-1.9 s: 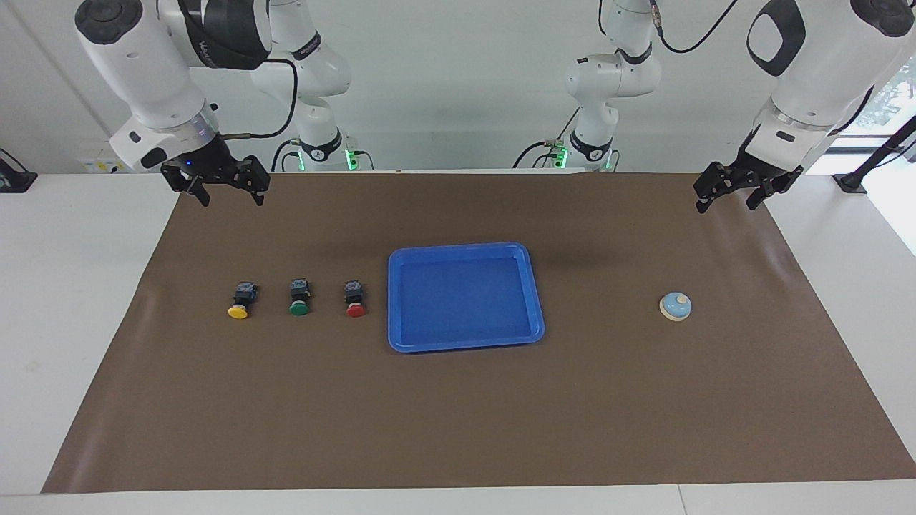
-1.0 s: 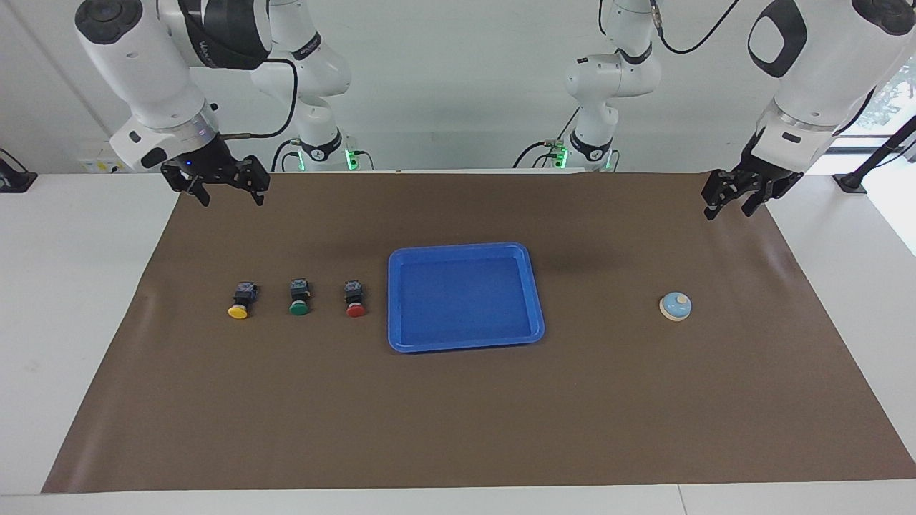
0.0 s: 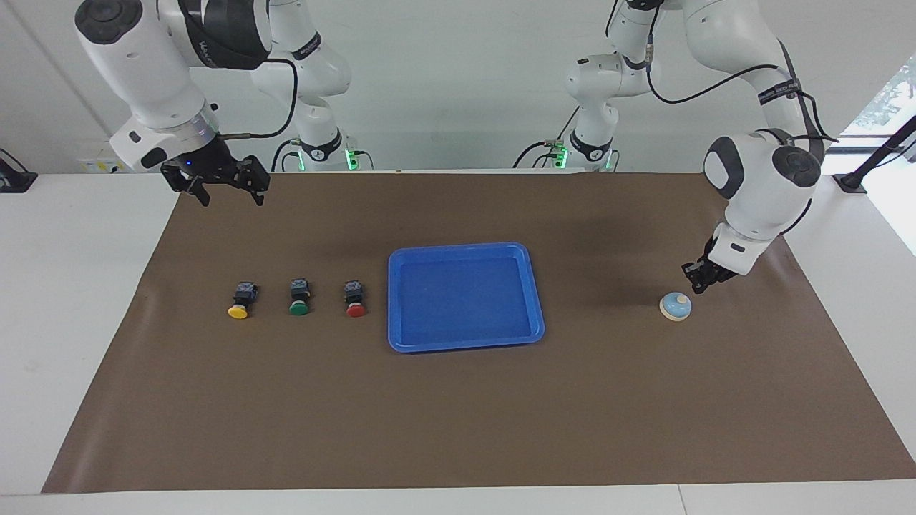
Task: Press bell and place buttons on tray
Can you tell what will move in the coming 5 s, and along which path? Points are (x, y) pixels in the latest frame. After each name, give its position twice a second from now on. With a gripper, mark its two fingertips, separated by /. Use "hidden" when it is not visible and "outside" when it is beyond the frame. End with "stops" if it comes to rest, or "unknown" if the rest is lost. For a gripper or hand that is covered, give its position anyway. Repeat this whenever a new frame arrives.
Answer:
robot's left gripper: (700, 289)/(700, 289) (688, 300)/(689, 300) (694, 292)/(694, 292) (697, 248)/(730, 244) (696, 204)/(741, 200) (697, 197)/(743, 192) stops
robot's right gripper: (208, 201)/(258, 201) (208, 201)/(258, 201) (208, 201)/(258, 201) (208, 201)/(258, 201) (208, 201)/(258, 201) (208, 201)/(258, 201) (208, 201)/(258, 201) (208, 201)/(258, 201) (208, 201)/(258, 201) (208, 201)/(258, 201) (190, 209)/(240, 209)

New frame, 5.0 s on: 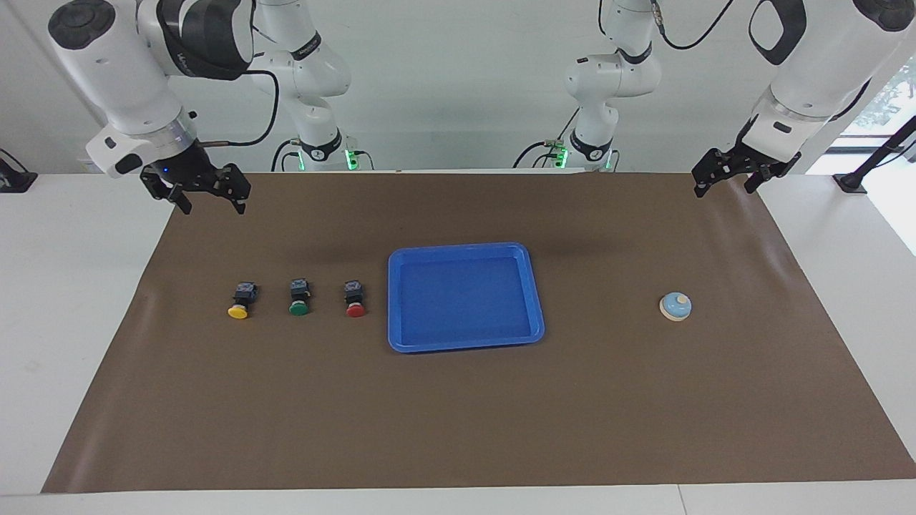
yellow push button: (242, 299) (242, 299) (242, 299) (242, 299) (240, 299) (243, 302) (297, 286) (399, 262) (413, 277) stops
robot's right gripper: (190, 211)/(240, 212) (203, 274)/(248, 275) (219, 284)/(258, 287) (215, 289)/(253, 293) (225, 295)/(254, 298) (237, 299)/(254, 300) (292, 282)/(310, 283) (395, 256)/(413, 258) (407, 276)/(423, 277) (399, 273)/(432, 276) (330, 277)/(371, 280)

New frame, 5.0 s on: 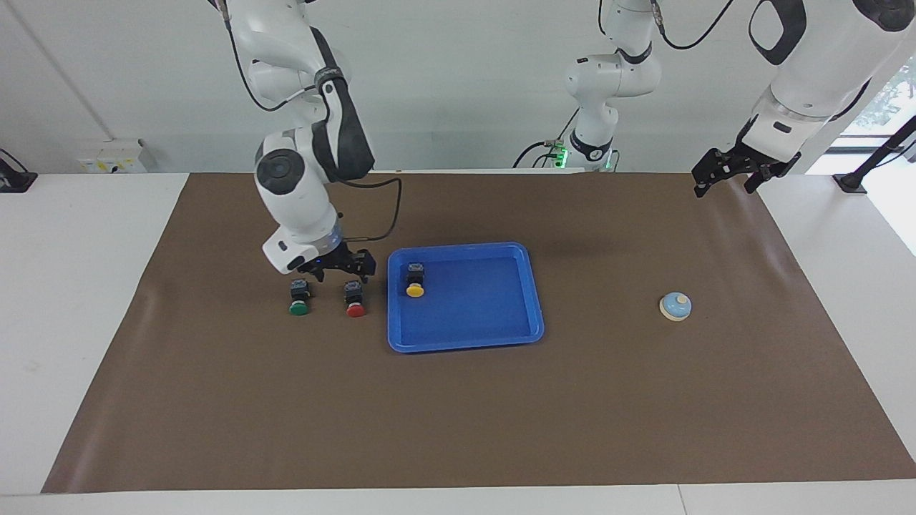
green push button: (299, 296) (299, 296) (299, 296) (299, 296) (295, 298) (336, 294) (423, 284) (449, 285) stops
robot's right gripper: (324, 279)/(364, 280) (274, 293)/(315, 289) (281, 297)/(320, 292) (280, 294)/(317, 292) (289, 296)/(305, 295) (313, 294)/(331, 294) (430, 276)/(448, 276) (443, 283)/(459, 283) (441, 276)/(462, 275) (388, 271)/(429, 271) (325, 280)/(365, 279)

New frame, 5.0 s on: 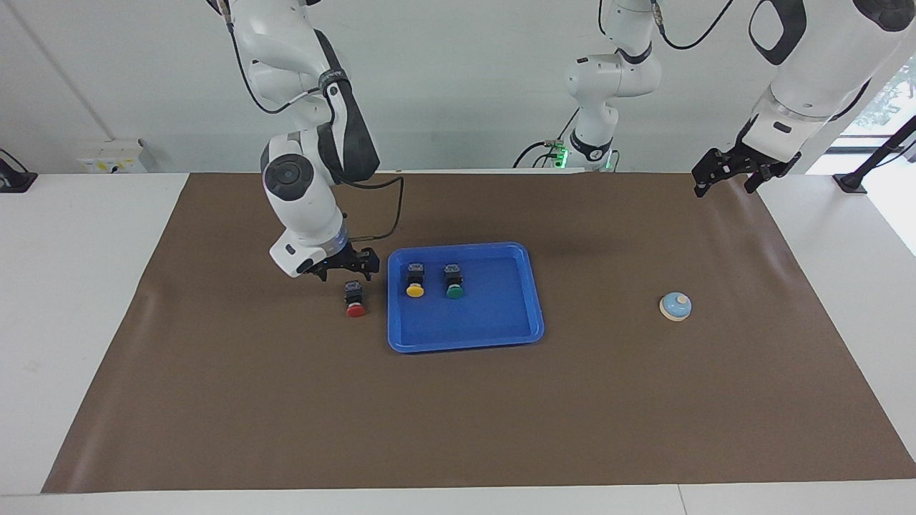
red push button: (353, 299) (353, 299) (353, 299) (353, 299) (368, 289) (443, 271) (490, 269) stops
robot's right gripper: (326, 279)/(367, 278) (331, 286)/(369, 284) (335, 294)/(372, 292) (347, 297)/(364, 296) (348, 290)/(366, 288) (440, 263)/(457, 263) (483, 271)/(500, 270) (484, 269)/(500, 270) (474, 269)/(507, 269) (420, 250)/(465, 250) (312, 217)/(362, 213)

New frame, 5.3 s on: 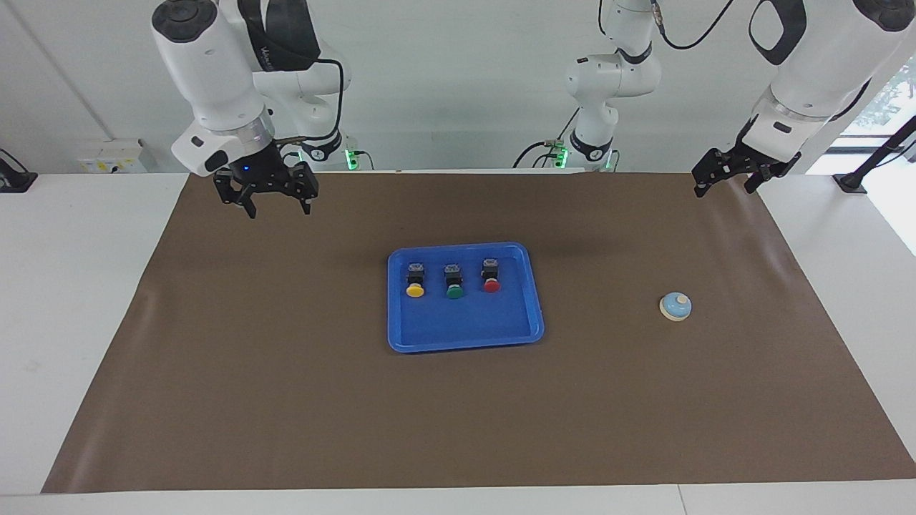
robot's left gripper: (702, 192)/(748, 187) (702, 192)/(748, 187) (702, 192)/(748, 187) (702, 192)/(748, 187) (702, 192)/(748, 187) (702, 192)/(748, 187) (702, 192)/(748, 187) (691, 196)/(735, 193) (697, 239)/(700, 238) (685, 288)/(686, 288) (687, 299)/(687, 299)
robot's right gripper: (256, 214)/(306, 211) (227, 214)/(276, 214) (219, 201)/(270, 201) (211, 199)/(262, 200) stops

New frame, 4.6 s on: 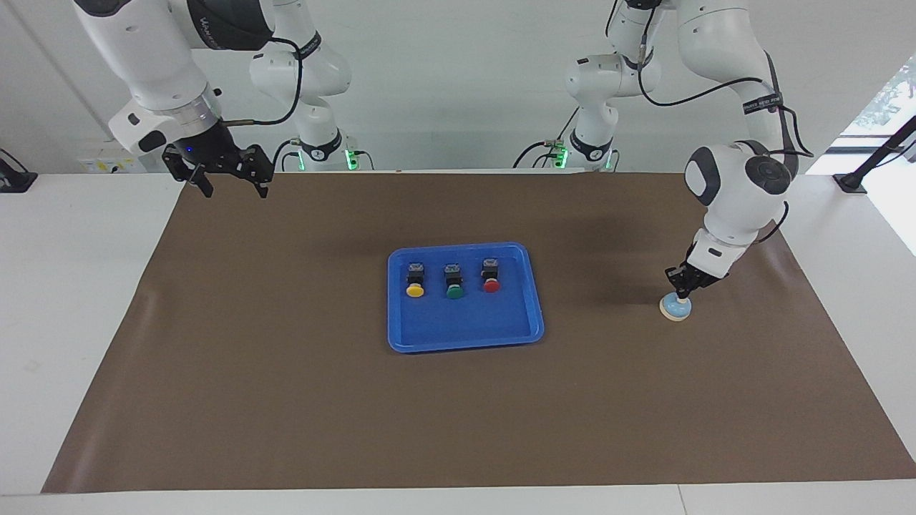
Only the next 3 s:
robot's left gripper: (684, 295)/(684, 295) (686, 300)/(687, 300) (689, 293)/(690, 293) (692, 226)/(721, 222) (682, 183)/(726, 179) (683, 187)/(729, 184) (690, 193)/(736, 190)

